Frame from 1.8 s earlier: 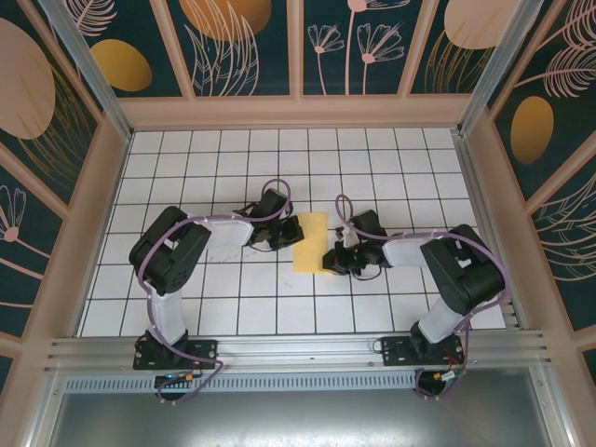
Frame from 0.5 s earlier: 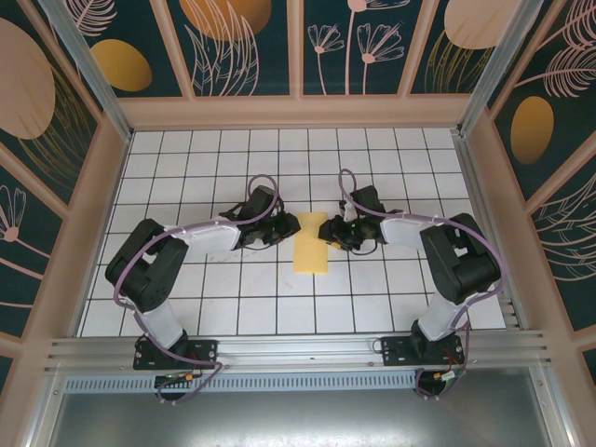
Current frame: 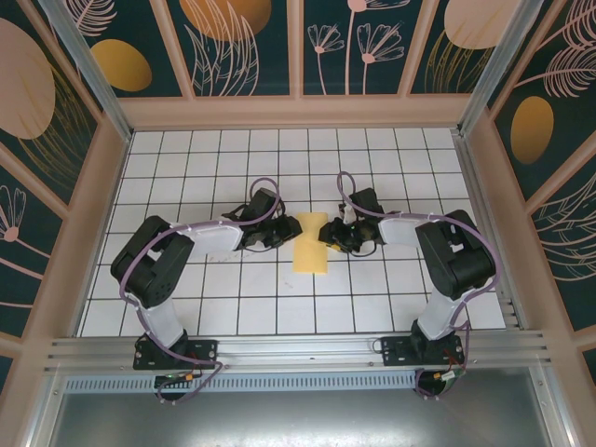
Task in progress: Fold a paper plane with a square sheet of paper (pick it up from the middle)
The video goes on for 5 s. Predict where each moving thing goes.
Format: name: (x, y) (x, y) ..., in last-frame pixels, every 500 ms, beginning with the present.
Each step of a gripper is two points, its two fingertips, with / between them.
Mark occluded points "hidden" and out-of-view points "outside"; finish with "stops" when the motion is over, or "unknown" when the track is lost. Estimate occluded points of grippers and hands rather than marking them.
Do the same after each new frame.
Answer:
robot's left gripper: (292, 236)/(299, 231) (292, 238)/(300, 233) (292, 238)/(300, 233) (293, 239)/(301, 234) (293, 240)/(302, 234) (292, 241)/(302, 235) (297, 241)/(306, 236) (302, 237)/(310, 232) (304, 238)/(310, 233) (307, 233)/(307, 232) (308, 229)/(308, 228)
robot's right gripper: (319, 240)/(327, 244) (320, 239)/(328, 243) (318, 239)/(325, 243) (320, 243)/(328, 246) (319, 241)/(326, 245) (319, 243)/(326, 247) (320, 242)/(326, 246) (320, 242)/(326, 246) (320, 242)/(326, 246) (310, 236)/(321, 238) (292, 258)/(308, 251)

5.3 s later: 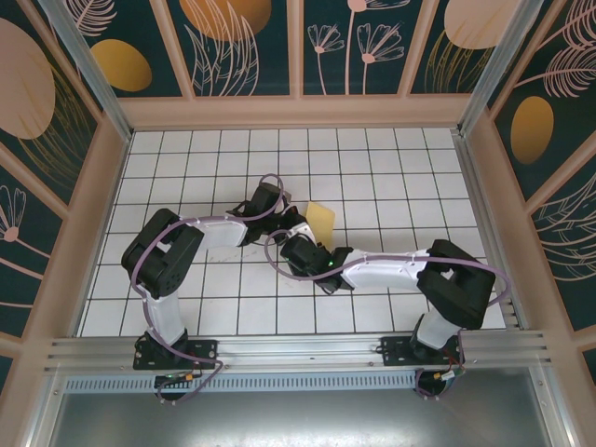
robot's left gripper: (308, 229)/(308, 228) (305, 230)/(308, 228) (271, 219)/(279, 213) (290, 243)/(292, 242) (293, 248)/(294, 247) (293, 247)/(294, 247) (293, 247)/(294, 247) (293, 247)/(294, 247) (291, 243)/(297, 239) (300, 221)/(311, 212) (306, 227)/(310, 223)
robot's right gripper: (296, 259)/(311, 252) (308, 253)/(308, 253) (300, 246)/(300, 246) (306, 249)/(306, 249) (307, 250)/(307, 250) (310, 251)/(313, 252) stops

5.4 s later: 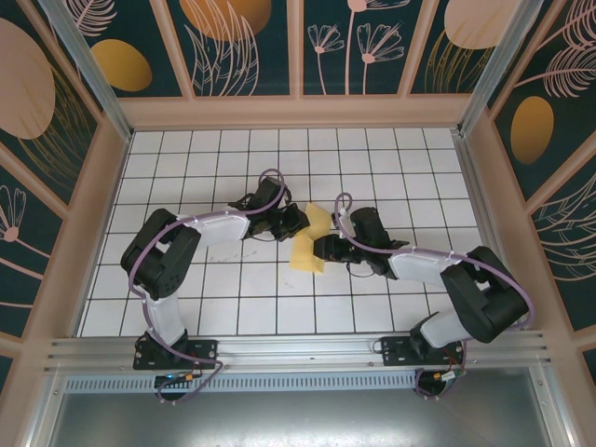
robot's left gripper: (306, 227)/(308, 226) (305, 228)/(307, 226) (296, 230)/(304, 224) (282, 232)/(285, 230) (292, 250)/(293, 249) (292, 250)/(293, 249) (292, 249)/(293, 249) (292, 249)/(293, 248) (292, 249)/(293, 248) (291, 249)/(293, 248) (288, 239)/(291, 238)
robot's right gripper: (312, 248)/(316, 249) (314, 249)/(318, 249) (316, 249)/(316, 250) (306, 246)/(306, 246) (305, 247)/(305, 247) (316, 244)/(316, 245) stops

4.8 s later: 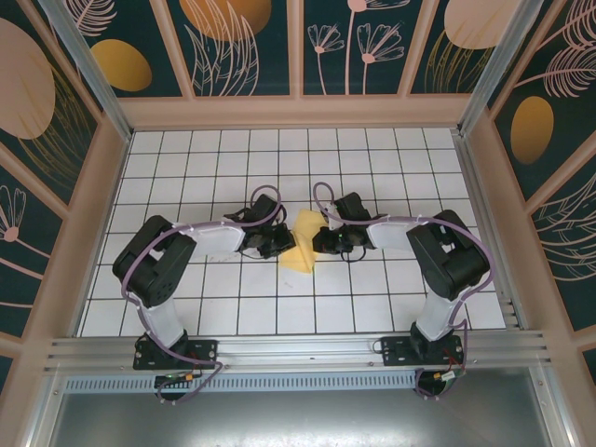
robot's left gripper: (289, 247)/(292, 246) (296, 231)/(297, 231) (297, 232)/(297, 232) (296, 235)/(297, 235) (288, 253)/(288, 252) (288, 253)/(288, 252) (288, 253)/(288, 252) (291, 241)/(292, 241) (299, 236)/(299, 236) (300, 240)/(301, 240) (299, 245)/(300, 244)

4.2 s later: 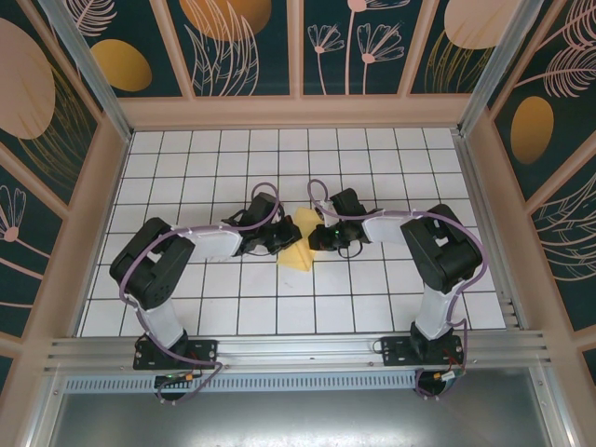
robot's right gripper: (310, 246)/(311, 246) (310, 246)/(311, 246) (309, 233)/(316, 233) (301, 251)/(301, 251) (297, 257)/(298, 257) (304, 263)/(304, 263) (298, 258)/(299, 258) (305, 264)/(306, 264) (306, 263)/(307, 263) (303, 267)/(304, 267) (312, 276)/(314, 277)

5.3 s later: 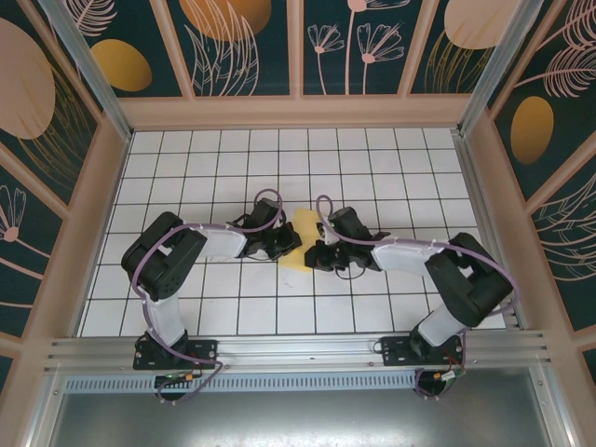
robot's left gripper: (299, 245)/(300, 245) (299, 244)/(299, 244) (290, 235)/(291, 235) (284, 224)/(285, 223) (300, 238)/(301, 237) (295, 236)/(296, 236) (286, 227)/(287, 227) (297, 238)/(297, 238) stops
robot's right gripper: (305, 263)/(306, 263) (306, 265)/(306, 265) (307, 265)/(307, 265) (307, 265)/(307, 265) (307, 265)/(307, 265) (307, 265)/(307, 265) (307, 265)/(307, 265) (308, 265)/(308, 265) (297, 249)/(297, 249) (309, 266)/(309, 266) (316, 267)/(317, 267)

